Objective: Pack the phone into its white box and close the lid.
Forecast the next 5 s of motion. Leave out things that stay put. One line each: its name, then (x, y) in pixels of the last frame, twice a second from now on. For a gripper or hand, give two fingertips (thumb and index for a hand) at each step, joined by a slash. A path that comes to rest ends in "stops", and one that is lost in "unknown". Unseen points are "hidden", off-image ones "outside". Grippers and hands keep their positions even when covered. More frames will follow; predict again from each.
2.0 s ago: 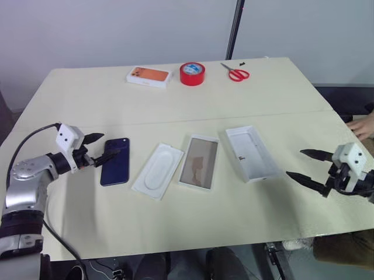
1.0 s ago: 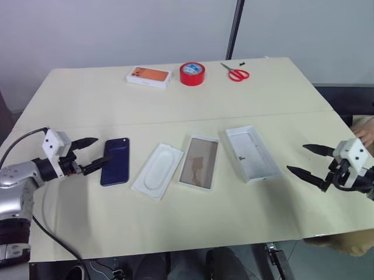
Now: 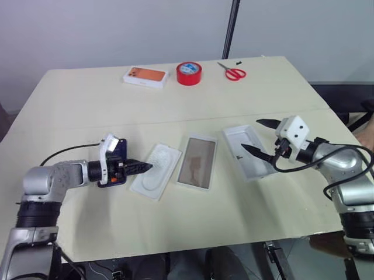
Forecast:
white moulded insert tray: (155, 171) (158, 171) (157, 161) (154, 143) (156, 142) (157, 142) (163, 141) (166, 144) (173, 147) (180, 152) (181, 152)
white box base with brown interior: (197, 163) (199, 163) (199, 163) (199, 162) (199, 159) (195, 151) (184, 153) stops
left gripper: (146, 164)/(153, 166) (150, 167)/(156, 167) (148, 160)/(150, 160) (145, 144)/(147, 144) (147, 143)/(149, 142) (148, 143)/(150, 143) (153, 143)/(155, 141) (157, 146)/(159, 145) (160, 145)/(163, 143) (159, 142)/(165, 139) (115, 141)/(125, 148)
right gripper: (256, 121)/(241, 144) (252, 120)/(236, 144) (237, 131)/(224, 157) (210, 159)/(203, 186) (197, 171)/(193, 191) (193, 175)/(192, 179) (185, 163)/(186, 182) (215, 151)/(210, 172) (218, 144)/(211, 162) (214, 136)/(206, 151) (178, 142)/(179, 143)
human hand: (355, 136)/(359, 143) (353, 131)/(357, 139) (343, 120)/(348, 128) (341, 118)/(346, 125) (345, 123)/(351, 130) (348, 127)/(353, 134) (341, 122)/(347, 128) (341, 118)/(346, 125) (339, 116)/(344, 123) stops

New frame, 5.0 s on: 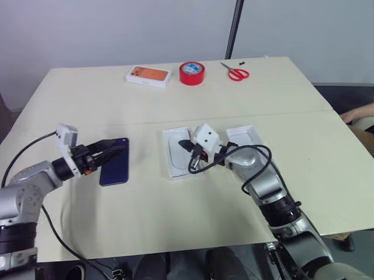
dark blue phone: (114, 162) (114, 162) (115, 162) (114, 162) (110, 163) (110, 164) (106, 166) (110, 166) (119, 164) (121, 162) (124, 157)
white box lid with blue phone picture: (252, 153) (252, 153) (253, 154) (251, 153) (248, 152) (247, 152) (243, 151) (245, 153) (250, 155) stops
left gripper: (115, 141)/(125, 148) (111, 143)/(121, 153) (114, 142)/(124, 152) (116, 141)/(126, 150) (116, 139)/(127, 146) (112, 144)/(121, 150) (95, 157)/(98, 156) (104, 164)/(106, 164) (115, 164)/(117, 163) (119, 167)/(122, 164) (123, 167)/(126, 164)
right gripper: (178, 142)/(179, 143) (178, 157)/(178, 159) (184, 158)/(185, 160) (185, 162)/(186, 164) (176, 160)/(177, 162) (167, 146)/(168, 148) (134, 156)/(135, 158) (120, 179)/(120, 181) (124, 175)/(124, 177) (126, 175)/(127, 176) (129, 174)/(129, 176)
human hand: (340, 116)/(344, 123) (339, 116)/(344, 123) (341, 117)/(346, 124) (340, 117)/(345, 124) (337, 117)/(342, 124) (335, 116)/(341, 123) (329, 113)/(334, 120) (333, 116)/(338, 123) (340, 120)/(345, 127) stops

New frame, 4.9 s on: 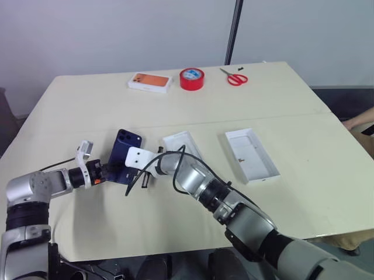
dark blue phone: (124, 157) (125, 156) (134, 149) (140, 143) (146, 145) (148, 144) (150, 142) (154, 139) (170, 145) (182, 150) (182, 151)
white moulded insert tray: (186, 157) (186, 156) (184, 154) (183, 154) (184, 154) (183, 153) (180, 151) (178, 150) (180, 151) stops
white box base with brown interior: (186, 158) (186, 158) (184, 156) (183, 155) (184, 155) (183, 154) (180, 152) (178, 151) (180, 152) stops
left gripper: (123, 167)/(126, 164) (125, 164)/(128, 162) (136, 155)/(138, 153) (142, 150)/(144, 147) (148, 152)/(151, 150) (151, 151)/(153, 148) (153, 149)/(155, 146) (157, 146)/(159, 144) (165, 148)/(169, 143) (170, 149)/(177, 143) (160, 144)/(164, 141)
right gripper: (129, 174)/(129, 176) (136, 169)/(136, 171) (169, 140)/(170, 143) (191, 143)/(184, 164) (187, 164)/(187, 193) (183, 173)/(185, 191) (177, 172)/(178, 182) (173, 170)/(172, 178) (192, 161)/(188, 176) (207, 152)/(200, 173) (206, 149)/(204, 158)
human hand: (342, 123)/(348, 129) (339, 118)/(345, 124) (338, 117)/(343, 124) (341, 120)/(348, 129) (345, 123)/(353, 134) (345, 123)/(352, 133) (342, 120)/(348, 129) (336, 113)/(342, 122) (340, 116)/(347, 126) (344, 120)/(353, 131) (352, 123)/(362, 141)

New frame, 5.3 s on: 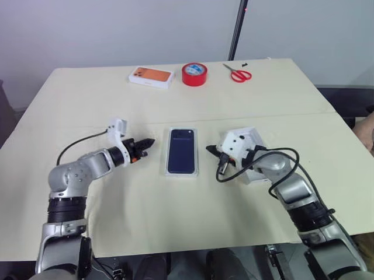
dark blue phone: (182, 151) (191, 152) (204, 153) (213, 155) (213, 155) (213, 155) (214, 155) (213, 155) (212, 155) (209, 154) (207, 154)
white moulded insert tray: (182, 152) (191, 152) (204, 153) (213, 155) (213, 155) (213, 155) (214, 155) (213, 155) (212, 155) (209, 154) (207, 154)
white box base with brown interior: (181, 152) (191, 153) (204, 155) (213, 156) (213, 156) (214, 156) (215, 156) (213, 156) (212, 156) (210, 155) (208, 155)
white box lid with blue phone picture: (254, 155) (255, 155) (259, 154) (262, 154) (262, 154) (264, 154) (264, 154) (254, 141) (211, 114) (191, 136) (188, 148)
left gripper: (154, 141)/(155, 139) (173, 155)/(174, 154) (191, 156)/(192, 155) (189, 147)/(193, 148) (166, 141)/(172, 151) (155, 151)/(159, 172) (154, 157)/(159, 179) (155, 150)/(161, 172) (156, 139)/(164, 158) (158, 137)/(168, 154) (165, 146)/(169, 152)
right gripper: (206, 147)/(206, 149) (207, 152)/(207, 154) (219, 153)/(219, 154) (234, 144)/(230, 151) (248, 143)/(236, 157) (251, 153)/(237, 169) (255, 159)/(245, 170) (248, 152)/(246, 161) (209, 129)/(207, 130) (192, 149)/(188, 147) (189, 157)/(185, 154)
human hand: (356, 125)/(367, 147) (357, 131)/(369, 149) (349, 124)/(361, 137) (341, 117)/(355, 125) (337, 112)/(354, 119) (337, 111)/(353, 118) (342, 116)/(351, 124) (347, 122)/(355, 132) (350, 126)/(357, 136) (344, 123)/(351, 132) (337, 116)/(343, 124)

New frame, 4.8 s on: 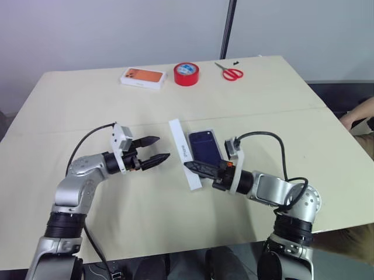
white box base with brown interior: (208, 155) (209, 155) (211, 156) (213, 156) (215, 156) (216, 156) (216, 156) (216, 157) stops
white box lid with blue phone picture: (185, 155) (191, 146) (199, 147) (207, 149) (205, 149) (215, 151) (216, 152) (216, 154) (216, 155) stops
left gripper: (160, 138)/(171, 154) (174, 150)/(175, 151) (193, 150)/(194, 151) (205, 149)/(207, 150) (184, 148)/(185, 149) (197, 151)/(198, 152) (198, 154)/(199, 156) (198, 161)/(200, 162) (199, 162)/(200, 163) (208, 144)/(209, 145) (195, 139)/(207, 150)
right gripper: (188, 167)/(183, 163) (197, 151)/(193, 148) (218, 145)/(215, 142) (236, 140)/(233, 138) (223, 142)/(223, 144) (230, 144)/(231, 146) (232, 151)/(234, 153) (233, 155)/(234, 157) (233, 158)/(234, 159) (224, 150)/(225, 152) (231, 144)/(221, 153)
human hand: (340, 120)/(347, 129) (336, 114)/(342, 121) (337, 113)/(342, 120) (341, 114)/(346, 121) (350, 124)/(359, 135) (354, 129)/(363, 143) (354, 129)/(362, 142) (355, 128)/(364, 141) outside outside outside

